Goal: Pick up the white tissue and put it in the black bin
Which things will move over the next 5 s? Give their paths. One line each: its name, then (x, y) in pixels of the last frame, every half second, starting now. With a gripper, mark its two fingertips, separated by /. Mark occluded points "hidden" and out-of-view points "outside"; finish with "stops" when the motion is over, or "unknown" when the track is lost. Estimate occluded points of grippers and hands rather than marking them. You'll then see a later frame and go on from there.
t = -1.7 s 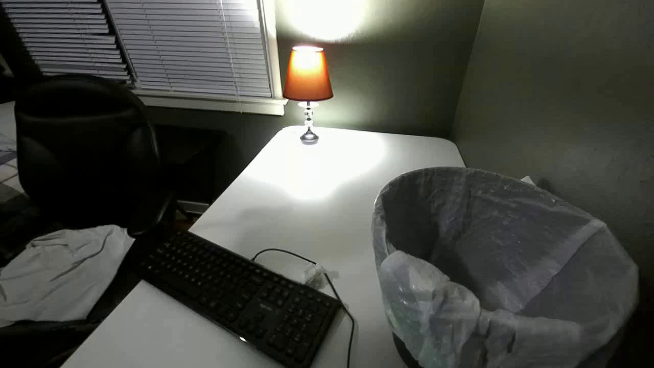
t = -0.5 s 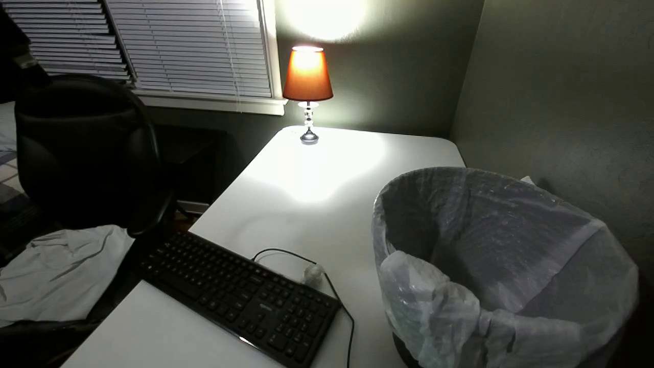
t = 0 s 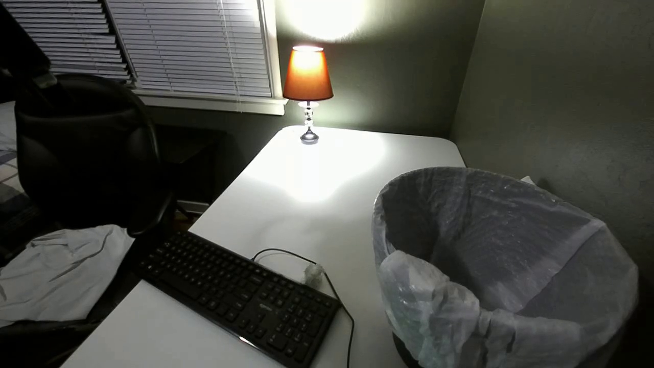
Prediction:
gripper: (69, 106)/(48, 97) (72, 106)/(52, 96) (130, 118)/(111, 100) (191, 157)/(166, 140) (247, 185)/(211, 171) (250, 186)/(213, 173) (268, 227)/(223, 213) (309, 239)/(261, 230) (319, 255)/(275, 244) (322, 257)/(278, 246) (324, 253)/(282, 242)

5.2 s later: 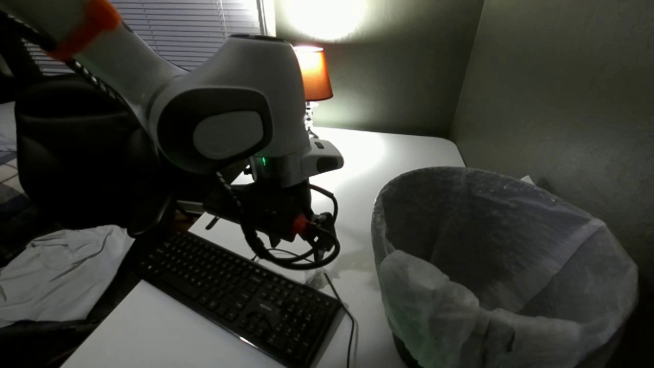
crumpled white tissue: (315, 276) (315, 276) (315, 276) (315, 276) (316, 277) (316, 273) (313, 254) (312, 232) (310, 206) (306, 173) (319, 143)
gripper: (319, 259)/(278, 246) (317, 273)/(279, 256) (321, 278)/(285, 261) (325, 279)/(292, 262) (321, 279)/(308, 273) (317, 272)/(314, 271) (312, 254)/(310, 253) (311, 233)/(309, 232) (309, 207)/(307, 206) (303, 169)/(301, 168) (318, 136)/(316, 135)

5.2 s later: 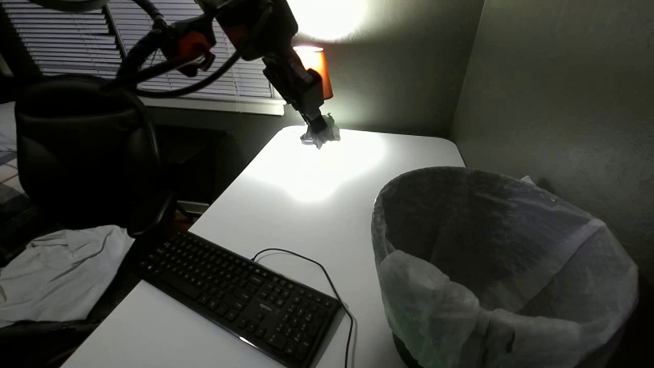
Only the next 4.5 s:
crumpled white tissue: (324, 131) (344, 126) (387, 113) (415, 103) hidden hidden hidden hidden hidden hidden
gripper: (322, 130)/(319, 129) (331, 127)/(329, 125) (387, 111)/(384, 109) (439, 100)/(426, 92) (461, 97)/(427, 74) (452, 106)/(414, 81) (414, 126)/(372, 105) (359, 156)/(314, 138) (347, 165)/(292, 156) (332, 168)/(275, 161)

